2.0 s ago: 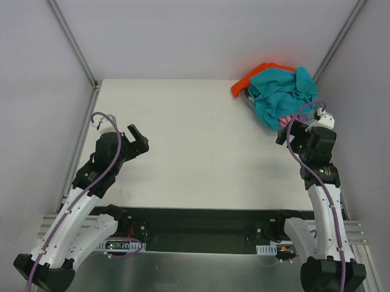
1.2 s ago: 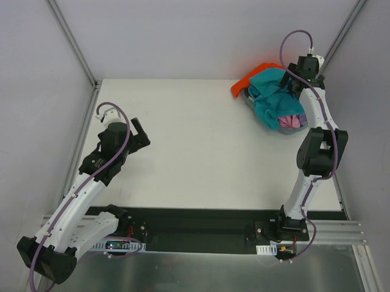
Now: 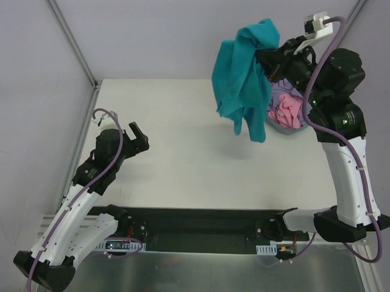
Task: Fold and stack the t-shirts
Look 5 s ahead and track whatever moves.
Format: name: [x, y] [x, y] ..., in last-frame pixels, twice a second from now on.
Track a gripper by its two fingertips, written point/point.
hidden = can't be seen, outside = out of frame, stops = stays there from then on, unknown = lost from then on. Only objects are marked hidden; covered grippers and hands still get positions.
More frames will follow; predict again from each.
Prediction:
teal t-shirt: [244, 78] [205, 118] [209, 153] [213, 153] [213, 153] [213, 153] [213, 153] [213, 153] [210, 150] [208, 141] [210, 127]
robot's left gripper: [124, 144]/[146, 137] [118, 154]/[138, 145] [129, 160]/[150, 151] [155, 186]/[171, 178] [158, 177]/[171, 170] [165, 167]/[165, 167] [165, 167]/[166, 167] [165, 167]/[166, 166] [161, 157]/[161, 157] [142, 113]/[143, 113] [105, 102]/[106, 103]
robot's right gripper: [257, 51]/[257, 51] [220, 74]/[220, 74] [243, 133]/[265, 136] [245, 140]/[267, 143] [234, 149]/[254, 150] [229, 161]/[248, 162] [224, 168]/[237, 168] [224, 166]/[226, 166] [233, 154]/[233, 154] [278, 95]/[278, 95] [346, 82]/[346, 82]

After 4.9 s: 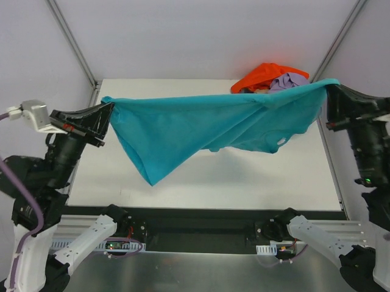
teal t-shirt: [210, 122] [210, 154] [214, 174] [215, 164] [215, 160] [214, 161] [214, 161] [209, 144] [225, 113] [210, 134] [213, 166]
robot's left gripper: [111, 100]/[112, 101] [98, 91]/[99, 92] [156, 119]/[156, 119] [159, 121]/[159, 121] [156, 125]/[165, 121] [158, 129]/[164, 127] [161, 127]/[161, 127] [153, 103]/[153, 102] [125, 95]/[126, 95] [106, 93]/[107, 93] [147, 112]/[148, 112]
robot's right gripper: [330, 80]/[330, 80] [361, 81]/[361, 81] [273, 103]/[273, 103] [263, 102]/[263, 102] [257, 107]/[257, 107] [257, 109]/[257, 109] [257, 110]/[257, 110] [269, 97]/[269, 97] [325, 72]/[325, 72] [337, 73]/[337, 73] [274, 92]/[274, 92]

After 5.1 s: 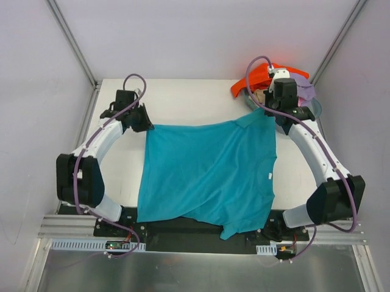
teal t-shirt: [213, 172] [217, 170] [217, 170] [217, 170] [217, 170] [217, 170] [217, 170] [216, 153] [210, 97] [208, 131] [207, 151]
robot's left gripper: [153, 127]/[154, 127] [158, 137]/[162, 136] [158, 143]/[166, 140] [157, 151]/[164, 148] [159, 148]/[162, 146] [159, 149]/[162, 147] [161, 145]/[162, 145] [152, 101]/[152, 100] [99, 80]/[100, 80] [90, 81]/[91, 81] [139, 106]/[140, 106]
robot's right gripper: [270, 106]/[270, 106] [268, 112]/[268, 112] [268, 114]/[268, 114] [267, 112]/[267, 112] [267, 112]/[267, 112] [267, 112]/[267, 112] [268, 112]/[268, 112] [280, 91]/[280, 91] [344, 69]/[344, 69] [352, 73]/[352, 73] [272, 90]/[272, 90]

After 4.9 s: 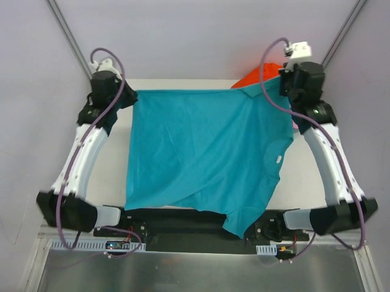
teal t-shirt: [208, 151] [206, 153] [205, 157] [204, 161] [204, 162] [204, 162] [204, 157] [202, 151] stops
robot's left gripper: [135, 93]/[135, 93] [142, 118]/[143, 118] [141, 121]/[142, 121] [138, 129]/[139, 128] [128, 135]/[143, 128] [141, 133]/[158, 125] [145, 138]/[160, 128] [140, 133]/[155, 123] [126, 170]/[142, 156] [127, 182]/[136, 173] [132, 176]/[133, 175]
robot's right gripper: [286, 77]/[286, 77] [257, 106]/[257, 106] [258, 116]/[258, 116] [254, 143]/[254, 143] [245, 157]/[262, 158] [231, 147]/[250, 149] [230, 143]/[247, 147] [229, 133]/[246, 135] [228, 135]/[246, 133] [225, 148]/[243, 145] [218, 178]/[235, 169]

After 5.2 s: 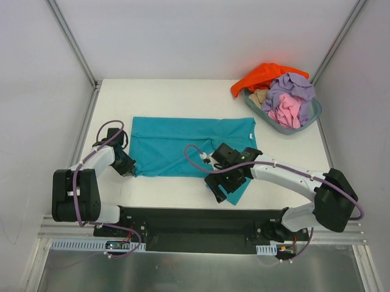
teal t-shirt: [199, 152] [200, 153] [200, 157] [198, 160] [196, 153] [197, 150] [197, 149] [197, 149] [190, 146] stops
robot's left gripper: [133, 174]/[133, 173] [133, 168]/[133, 168] [128, 173]/[128, 173] [131, 168]/[131, 168] [135, 147]/[136, 146] [136, 142]/[137, 140] [130, 142]/[144, 127] [146, 139]/[161, 127] [139, 139]/[154, 126] [155, 183]/[173, 171] [162, 165]/[180, 156]
robot's right gripper: [219, 201]/[232, 190] [227, 205]/[234, 201] [242, 210]/[242, 210] [237, 192]/[237, 192] [244, 161]/[244, 161] [245, 143]/[245, 143] [239, 139]/[256, 136] [226, 156]/[245, 155] [225, 158]/[245, 157] [225, 118]/[243, 117] [210, 130]/[228, 129]

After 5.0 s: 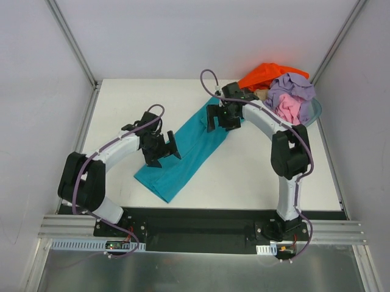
teal t-shirt: [190, 148] [192, 145] [197, 142] [197, 142] [197, 142] [197, 142] [199, 145] [201, 143] [202, 133] [202, 130] [202, 128]
robot's left gripper: [162, 166]/[181, 157] [177, 181]/[195, 173] [187, 170]/[206, 165] [162, 190]/[182, 183] [161, 194]/[180, 186] [170, 193]/[177, 189] [173, 193]/[173, 193] [175, 184]/[175, 184] [178, 146]/[178, 146] [183, 129]/[183, 129] [183, 125]/[184, 124]
robot's right gripper: [209, 131]/[226, 130] [202, 122]/[218, 122] [208, 109]/[224, 109] [203, 176]/[222, 171] [202, 190]/[218, 186] [215, 192]/[220, 191] [217, 198]/[218, 198] [215, 194]/[215, 194] [216, 159]/[216, 159] [216, 139]/[216, 139] [218, 134]/[219, 134]

